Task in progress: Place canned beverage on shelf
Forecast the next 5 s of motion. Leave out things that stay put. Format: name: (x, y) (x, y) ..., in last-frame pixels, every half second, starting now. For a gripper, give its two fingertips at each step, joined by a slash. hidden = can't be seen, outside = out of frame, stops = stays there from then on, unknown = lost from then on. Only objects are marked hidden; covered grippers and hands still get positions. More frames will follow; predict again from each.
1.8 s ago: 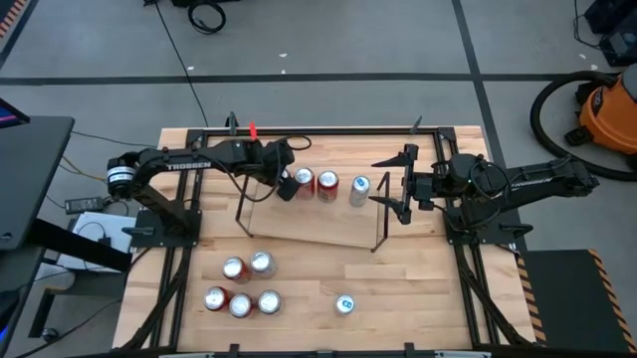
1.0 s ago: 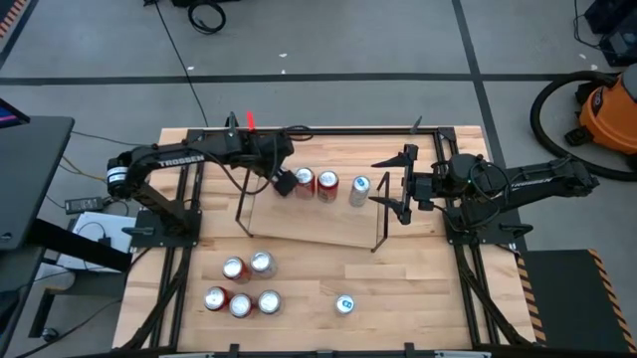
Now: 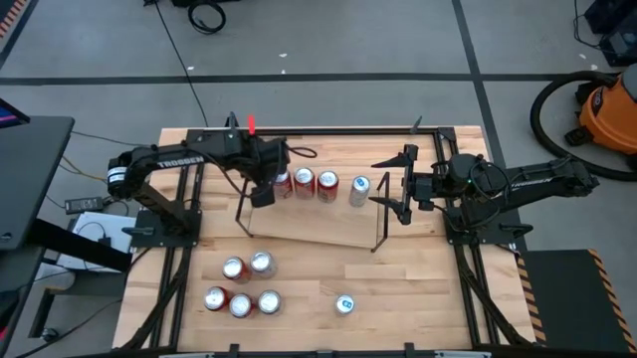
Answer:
robot's left gripper: (266, 170)/(269, 188) (271, 171)/(272, 184) (267, 167)/(268, 179) (269, 170)/(269, 182) (274, 170)/(274, 182) (277, 169)/(277, 182) (279, 169)/(279, 181) (280, 170)/(280, 182) stops

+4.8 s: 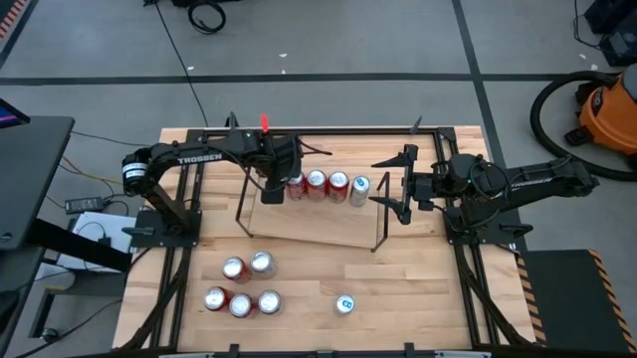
robot's left gripper: (284, 173)/(284, 185) (275, 176)/(275, 188) (273, 208)/(275, 220) (273, 234)/(278, 249) (282, 244)/(289, 266) (275, 252)/(277, 275) (271, 254)/(274, 277) (275, 244)/(279, 267) (279, 241)/(283, 263) (275, 246)/(280, 272) (269, 250)/(273, 277)

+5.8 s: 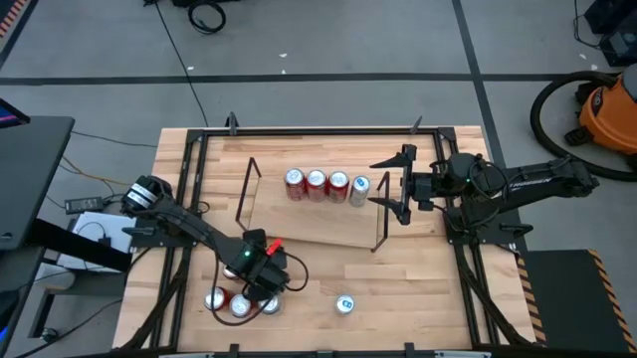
robot's left gripper: (263, 252)/(266, 278) (268, 250)/(269, 271) (274, 224)/(272, 247) (276, 191)/(273, 212) (274, 181)/(272, 202) (274, 178)/(273, 199) (273, 175)/(273, 195) (272, 170)/(273, 190) (272, 168)/(274, 191) (269, 163)/(271, 188) (268, 158)/(273, 183)

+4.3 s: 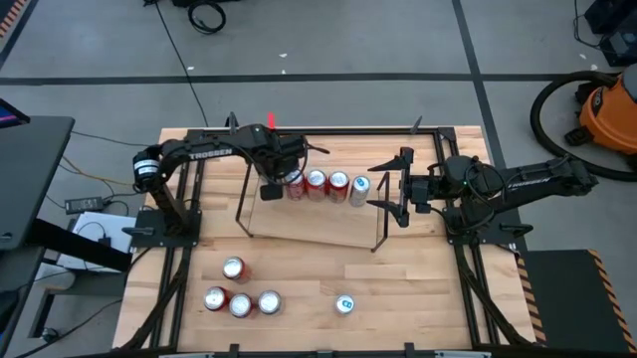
robot's left gripper: (272, 163)/(275, 188) (267, 162)/(269, 187) (261, 154)/(274, 176) (262, 156)/(275, 177) (265, 157)/(276, 177) (268, 157)/(279, 176) (266, 159)/(280, 176) (266, 158)/(279, 176) (267, 158)/(280, 176) (265, 159)/(281, 174) (265, 163)/(279, 177)

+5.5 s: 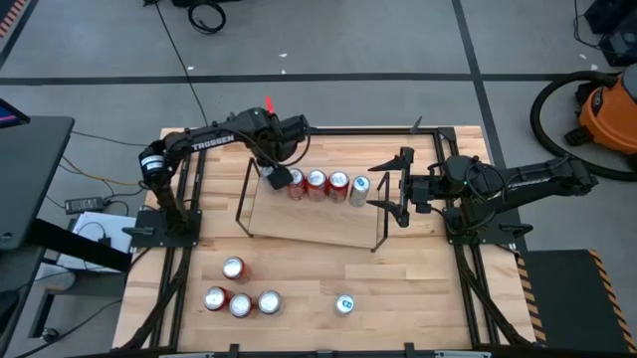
robot's left gripper: (268, 164)/(277, 179) (274, 169)/(276, 187) (269, 170)/(269, 189) (271, 167)/(272, 186) (270, 167)/(273, 186) (273, 167)/(277, 189) (271, 166)/(275, 190) (271, 162)/(276, 186) (281, 160)/(290, 184) (304, 197)/(312, 225) (296, 240)/(305, 268)

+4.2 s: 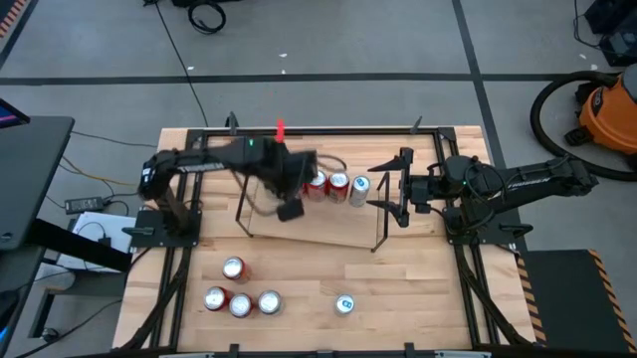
robot's left gripper: (290, 177)/(297, 203) (298, 220)/(306, 249) (296, 240)/(306, 268) (298, 243)/(308, 270) (293, 264)/(302, 291) (298, 260)/(306, 287) (302, 254)/(311, 280) (300, 255)/(308, 282) (326, 269)/(326, 299) (342, 277)/(341, 311) (314, 254)/(314, 284)
robot's right gripper: (366, 201)/(367, 170) (367, 201)/(369, 169) (362, 202)/(364, 170) (360, 197)/(363, 167) (358, 197)/(361, 168) (358, 198)/(361, 168) (358, 198)/(361, 168) (358, 198)/(360, 169) (359, 202)/(363, 174) (365, 211)/(371, 183) (358, 240)/(359, 212)

